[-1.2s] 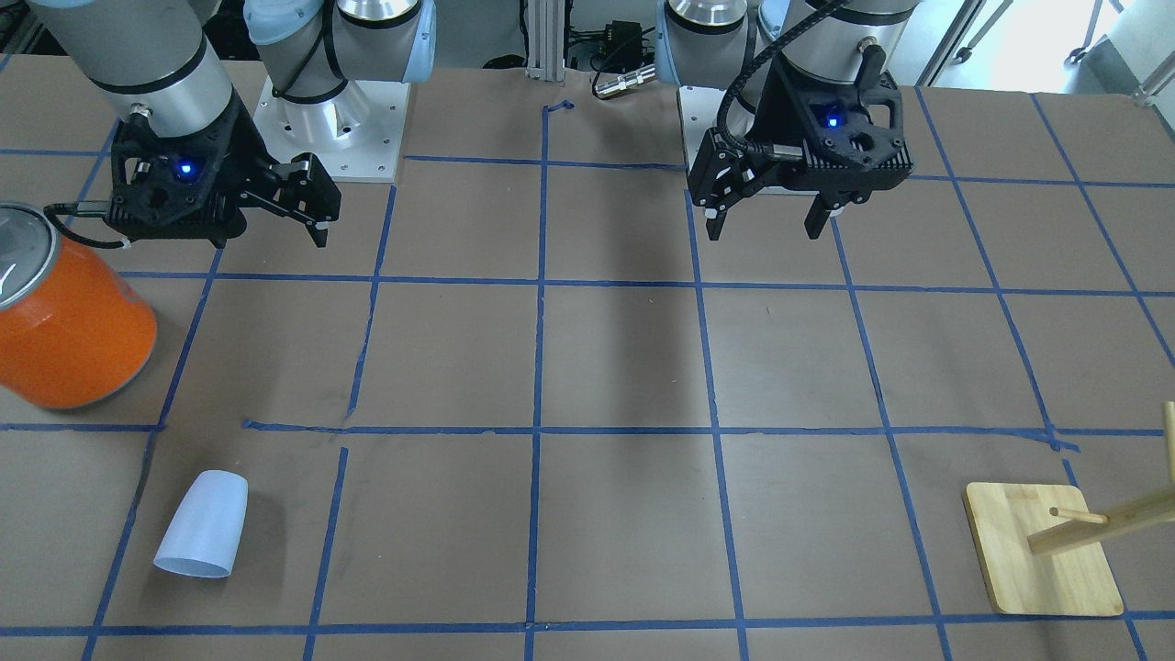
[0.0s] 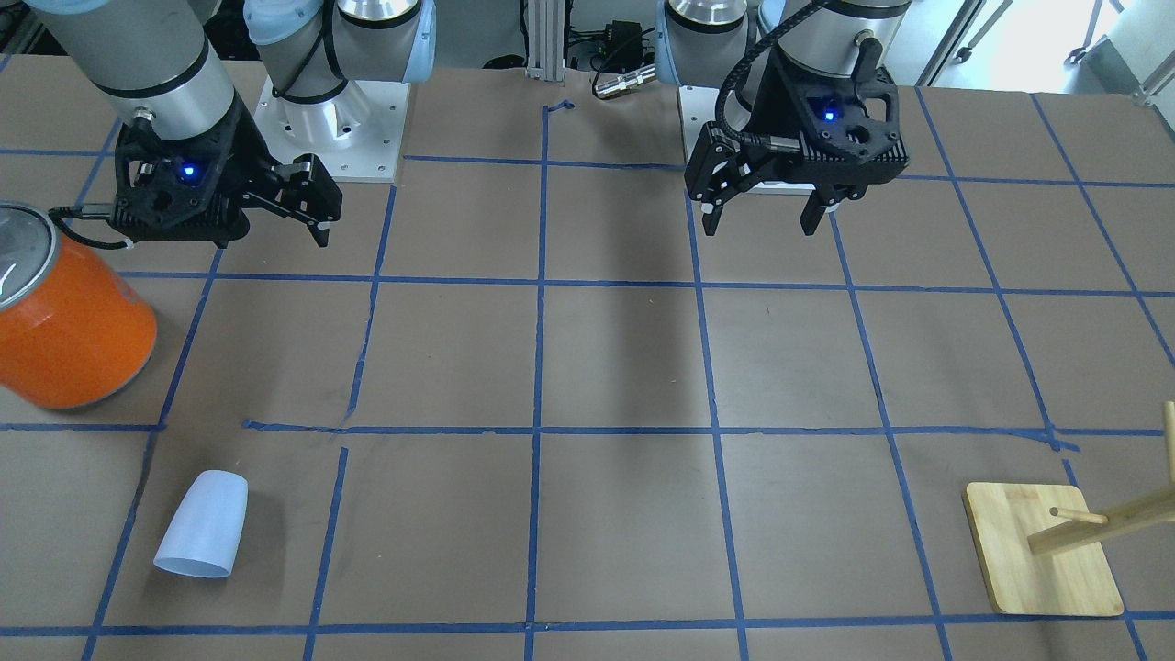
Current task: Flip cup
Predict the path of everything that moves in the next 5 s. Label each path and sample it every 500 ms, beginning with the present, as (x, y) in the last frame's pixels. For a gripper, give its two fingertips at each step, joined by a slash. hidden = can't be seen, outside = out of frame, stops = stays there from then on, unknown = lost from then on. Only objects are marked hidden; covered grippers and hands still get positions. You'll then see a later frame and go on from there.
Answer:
pale blue plastic cup: (204, 525) (204, 525) (204, 525) (204, 525) (204, 525) (203, 529) (200, 541) (285, 539) (424, 529) (529, 510) (585, 477)
robot's right gripper: (323, 242)/(232, 242) (325, 245)/(235, 246) (299, 297)/(209, 295) (251, 395)/(162, 393) (237, 492)/(151, 499) (246, 516)/(166, 523) (236, 538)/(171, 543) (322, 546)/(254, 562) (499, 504)/(442, 536) (571, 467)/(552, 516) (597, 456)/(601, 504)

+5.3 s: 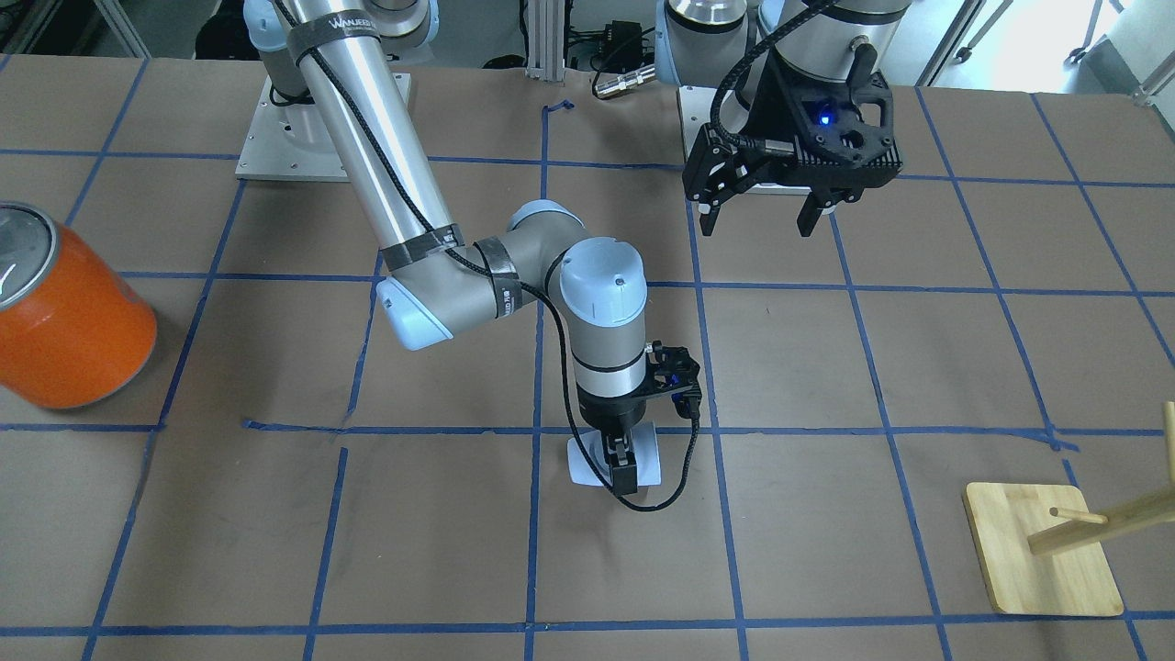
pale blue plastic cup: (615, 459) (618, 466) (621, 472) (622, 470) (621, 460) (621, 450) (618, 449) (624, 464) (648, 488) (685, 510) (800, 524)
robot's left gripper: (796, 234)/(707, 234) (789, 259)/(703, 260) (831, 323)/(755, 324) (816, 409)/(760, 394) (731, 462)/(700, 428) (681, 461)/(656, 426) (630, 442)/(610, 410) (612, 430)/(606, 421) (629, 453)/(627, 451) (728, 512)/(724, 511) (837, 498)/(832, 496)
robot's right gripper: (614, 442)/(622, 489) (617, 440)/(627, 486) (625, 434)/(636, 491) (583, 439)/(565, 501) (450, 444)/(376, 498) (377, 364)/(275, 377) (313, 293)/(216, 285) (270, 270)/(173, 254) (271, 254)/(174, 237) stops

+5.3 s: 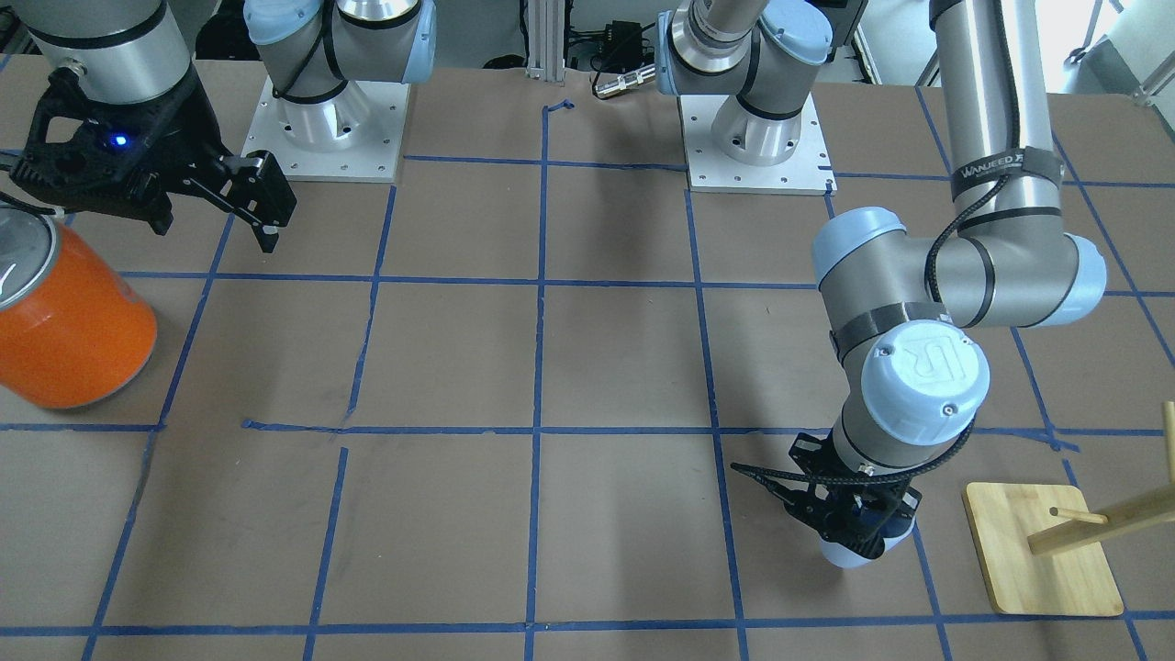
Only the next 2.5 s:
robot's left gripper: (839, 497)/(835, 494) (851, 506)/(818, 484) (892, 483)/(814, 438) (895, 318)/(799, 293) (875, 244)/(780, 234) (884, 251)/(788, 247)

